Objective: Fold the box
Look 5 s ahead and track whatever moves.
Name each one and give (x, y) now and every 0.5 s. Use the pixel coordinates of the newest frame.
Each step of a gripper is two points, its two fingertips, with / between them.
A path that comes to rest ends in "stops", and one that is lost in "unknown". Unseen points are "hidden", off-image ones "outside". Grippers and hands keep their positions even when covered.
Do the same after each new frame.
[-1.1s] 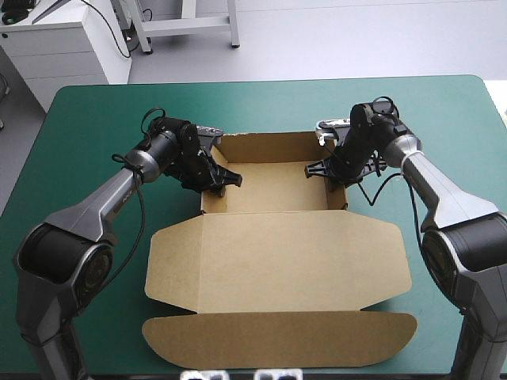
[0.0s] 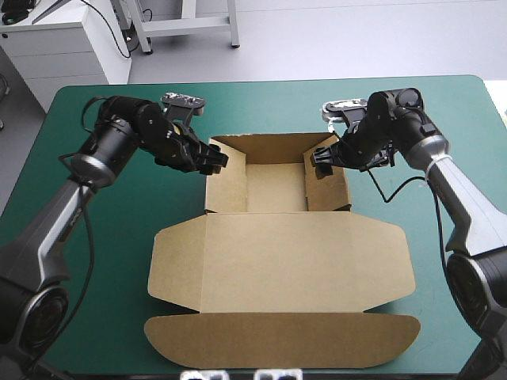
brown cardboard box: (280, 249) (280, 249) (280, 249) (280, 249) (280, 249) (334, 217) (388, 204) (439, 194) (442, 189) stops
left gripper: (213, 173)/(182, 169) (150, 165)/(107, 158) (116, 213)/(67, 207) (106, 277)/(58, 273) (105, 297)/(57, 293) (105, 298)/(57, 294) (105, 298)/(57, 294) (105, 298)/(57, 294) (106, 296)/(58, 292) (107, 294)/(59, 290) (111, 289)/(63, 286)
right gripper: (319, 177)/(354, 170) (319, 174)/(354, 168) (318, 173)/(353, 167) (316, 182)/(349, 177) (328, 186)/(338, 185) (371, 150)/(378, 148) (434, 143)/(443, 146) (496, 142)/(505, 148) (486, 126)/(505, 132) (473, 114)/(505, 119) (448, 178)/(492, 179)

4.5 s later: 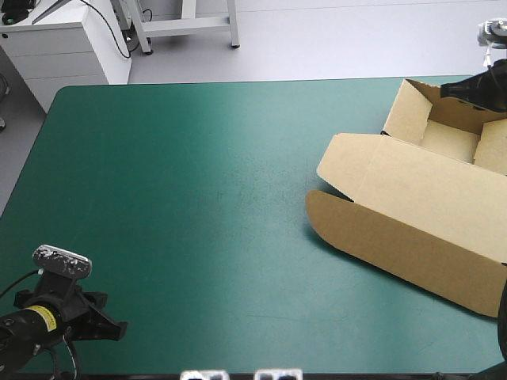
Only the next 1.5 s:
left gripper: (107, 294)/(59, 291) (111, 290)/(62, 287) (115, 285)/(66, 283) (116, 292)/(68, 288)
right gripper: (475, 108)/(505, 113) (450, 172)/(494, 173) (426, 236)/(480, 233) (415, 294)/(469, 292)

